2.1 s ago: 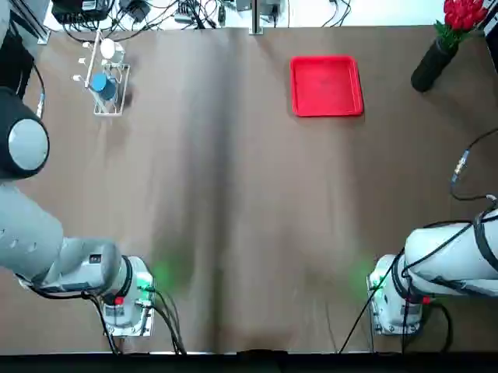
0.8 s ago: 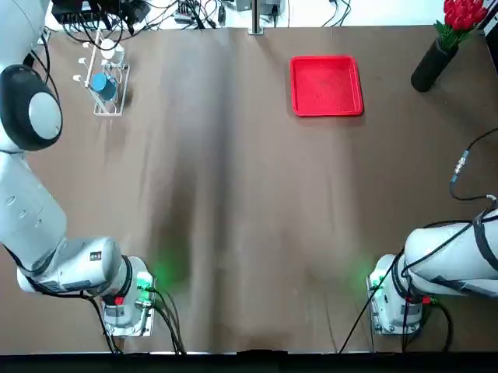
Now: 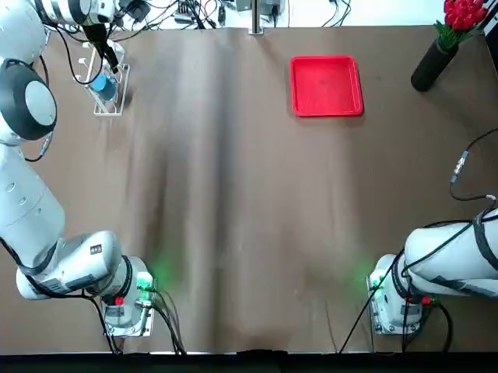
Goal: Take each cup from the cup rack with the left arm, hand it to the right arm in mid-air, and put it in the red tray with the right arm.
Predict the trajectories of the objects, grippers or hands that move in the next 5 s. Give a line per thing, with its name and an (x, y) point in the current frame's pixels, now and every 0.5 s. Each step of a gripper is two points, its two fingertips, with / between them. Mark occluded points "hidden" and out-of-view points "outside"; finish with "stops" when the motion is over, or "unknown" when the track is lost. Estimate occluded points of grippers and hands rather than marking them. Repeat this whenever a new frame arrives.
blue cup: (103, 86) (103, 86) (103, 86) (103, 86) (104, 87) (104, 87) (105, 85) (104, 75) (101, 61) (119, 56) (151, 56)
left gripper: (116, 72)/(117, 57) (113, 82)/(115, 65) (111, 87)/(113, 70) (110, 90)/(112, 74) (108, 94)/(110, 78) (106, 97)/(108, 80) (105, 95)/(107, 79) (104, 84)/(106, 69) (102, 70)/(104, 54) (119, 64)/(121, 49) (151, 61)/(152, 47)
right gripper: outside outside outside (451, 5)/(481, 5) (450, 7)/(480, 7) (450, 8)/(479, 9) (450, 8)/(479, 9) (446, 11)/(475, 13) (439, 18)/(467, 19) (425, 15)/(450, 20) (411, 14)/(431, 16)

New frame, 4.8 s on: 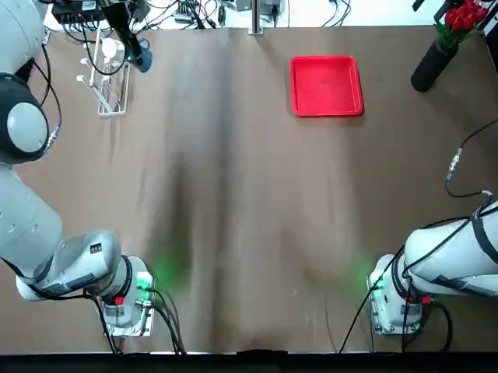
blue cup: (140, 58) (167, 53) (194, 51) (227, 38) (242, 25) (249, 19) (254, 17) (258, 16) (287, 23) (329, 59) (352, 81)
left gripper: (140, 64)/(142, 49) (167, 58)/(167, 43) (191, 52)/(194, 39) (221, 42)/(227, 28) (234, 34)/(242, 14) (240, 28)/(249, 8) (244, 27)/(254, 7) (246, 31)/(256, 3) (235, 26)/(241, 10) (188, 35)/(202, 29) (161, 43)/(165, 33)
right gripper: (414, 9)/(436, 19) (405, 19)/(422, 12) (370, 15)/(383, 10) (332, 4)/(345, 6) (294, 4)/(308, 10) (275, 6)/(292, 12) (267, 7)/(280, 17) (264, 8)/(271, 15) (291, 9)/(297, 15) (330, 47)/(336, 51) (348, 73)/(355, 75)

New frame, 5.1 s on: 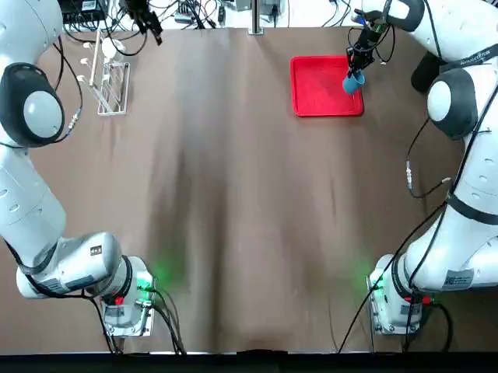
white cup: (114, 50) (114, 50) (114, 50) (114, 50) (114, 50) (113, 50) (113, 50) (112, 49) (114, 45) (113, 36) (116, 28)
left gripper: (160, 44)/(161, 33) (142, 38)/(144, 24) (133, 42)/(134, 26) (129, 50)/(130, 33) (124, 57)/(126, 40) (120, 59)/(122, 42) (119, 61)/(121, 44) (119, 61)/(120, 44) (122, 56)/(123, 40) (121, 47)/(121, 32) (124, 39)/(124, 24)
right gripper: (349, 75)/(356, 77) (345, 81)/(352, 82) (339, 80)/(350, 80) (335, 74)/(352, 73) (337, 64)/(358, 64) (346, 51)/(366, 54) (365, 35)/(386, 40) (405, 5)/(429, 14) outside (428, 3)/(454, 8) (430, 4)/(455, 9)

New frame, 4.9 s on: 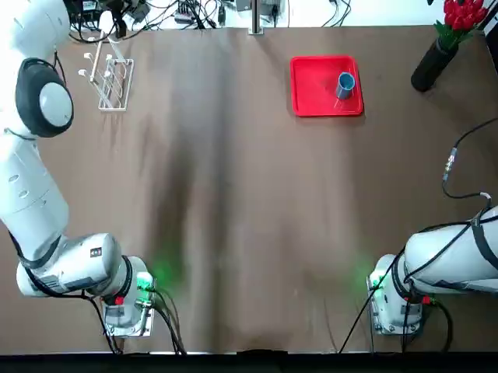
white cup: (112, 25) (138, 45) (180, 49) (222, 37) (255, 18) (269, 11) (271, 10) (272, 9) stops
left gripper: (121, 37)/(121, 22) (145, 50)/(145, 36) (184, 50)/(184, 36) (219, 39)/(226, 26) (247, 26)/(256, 6) (258, 21)/(266, 1) (259, 21)/(267, 0) (260, 20)/(268, 0) (261, 20)/(268, 0) (261, 17)/(265, 0) (262, 15)/(262, 0)
right gripper: (430, 4)/(455, 9) (430, 4)/(455, 9) (428, 5)/(455, 9) (418, 10)/(445, 13) (395, 8)/(417, 14) (360, 10)/(375, 7) (334, 6)/(348, 6) (308, 3)/(320, 5) (289, 0)/(299, 4) (287, 0)/(295, 4) (285, 0)/(291, 4)

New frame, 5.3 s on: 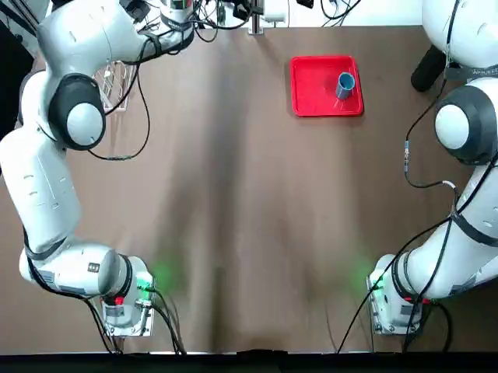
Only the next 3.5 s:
white cup: (275, 9) (292, 40) (306, 58) (315, 71) (317, 79) (315, 82) stops
left gripper: (262, 13)/(260, 0) (214, 30)/(223, 18) outside outside outside outside outside outside
right gripper: (283, 0)/(288, 5) (296, 26)/(301, 31) (305, 47)/(311, 50) (312, 63)/(317, 64) (314, 71)/(319, 71) (312, 73)/(322, 74) (312, 64)/(330, 67) (355, 33)/(376, 38)

